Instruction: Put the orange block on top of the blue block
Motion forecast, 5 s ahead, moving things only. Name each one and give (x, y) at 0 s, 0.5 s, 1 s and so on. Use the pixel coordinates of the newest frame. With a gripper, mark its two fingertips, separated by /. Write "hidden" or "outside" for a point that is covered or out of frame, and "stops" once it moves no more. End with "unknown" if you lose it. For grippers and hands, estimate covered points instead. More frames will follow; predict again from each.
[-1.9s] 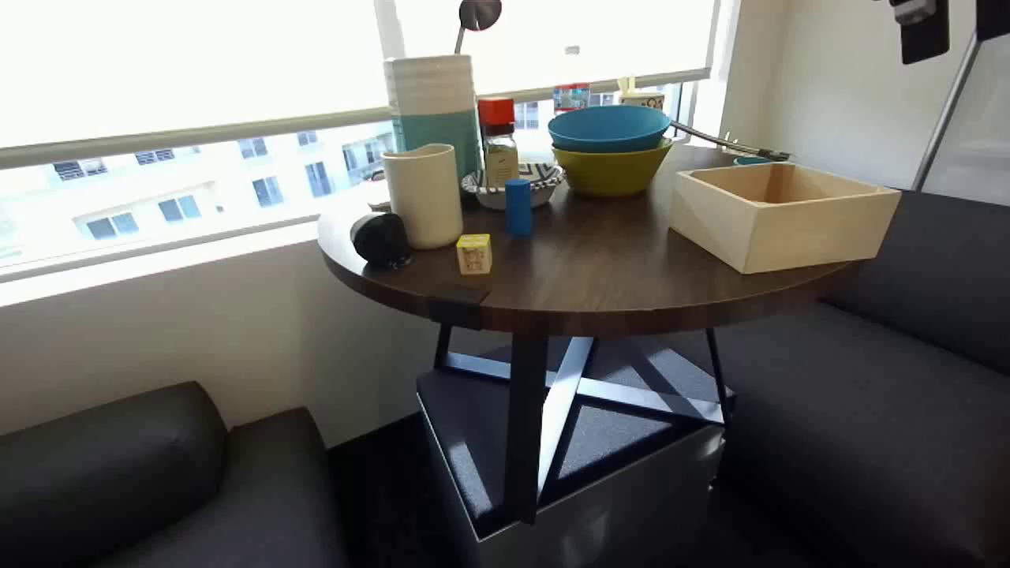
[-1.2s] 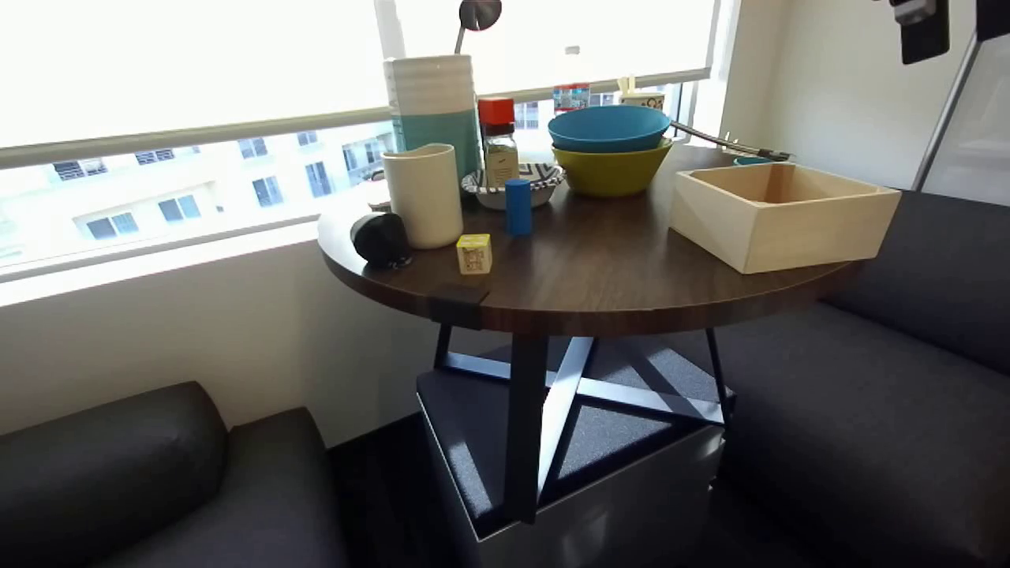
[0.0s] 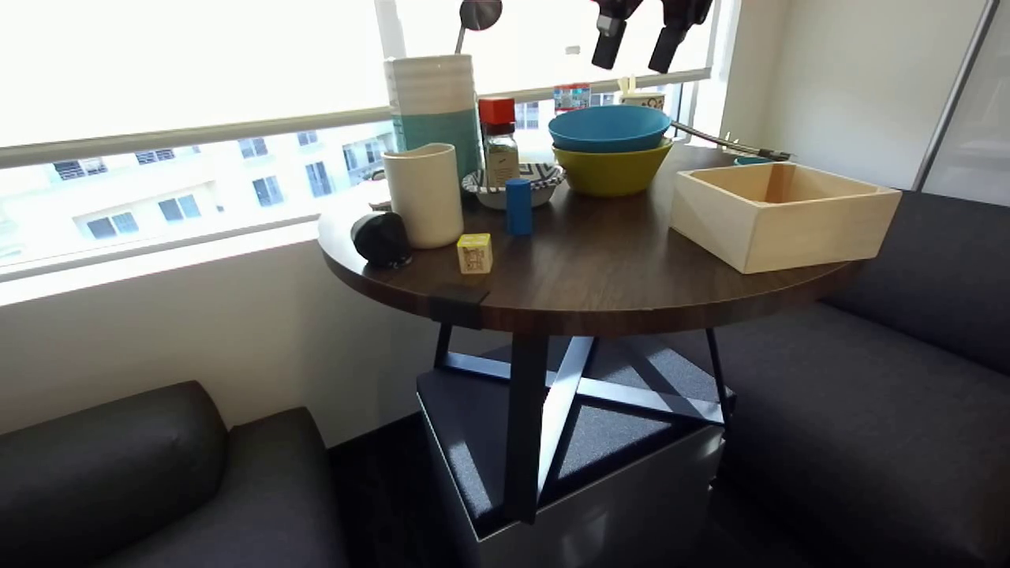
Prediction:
gripper: (655, 71)/(604, 68) (594, 75)/(541, 70) (577, 76)/(522, 71) (540, 74)/(486, 66) (518, 84)/(465, 76) (515, 89)/(465, 83) (517, 97)/(471, 93) (516, 94)/(466, 88) (520, 95)/(469, 90) (516, 103)/(477, 100) (503, 107)/(485, 105)

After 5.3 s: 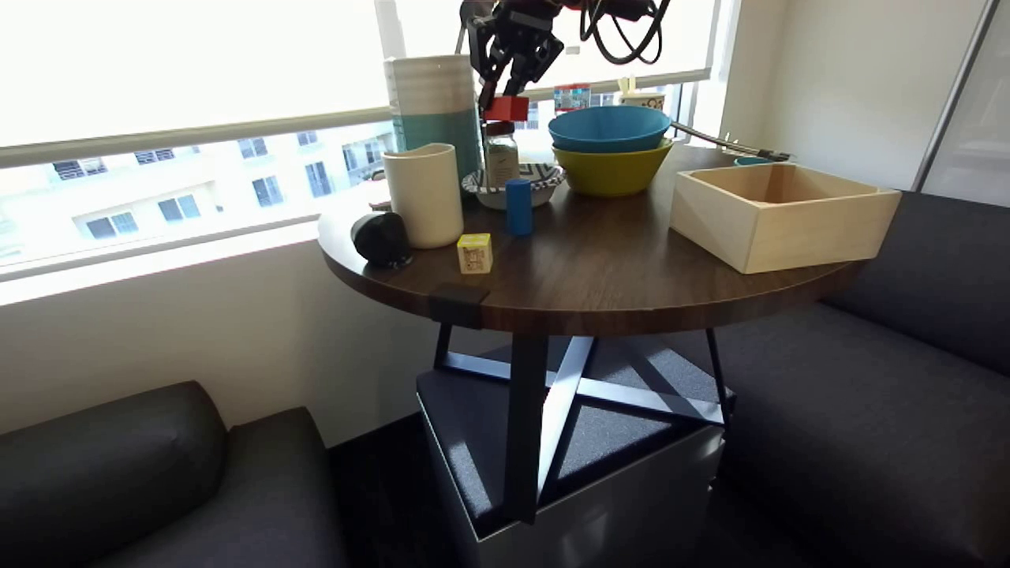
orange block: (507, 107) (517, 87) (527, 92) (529, 122) (529, 141) (523, 151) (518, 161) stops
gripper: (503, 106)/(485, 105) (512, 79)/(493, 77) (521, 86)/(501, 85) (520, 126)/(502, 128) (521, 136)/(503, 139) (507, 146)/(490, 149) (506, 156)/(489, 160) (506, 156)/(489, 161) stops

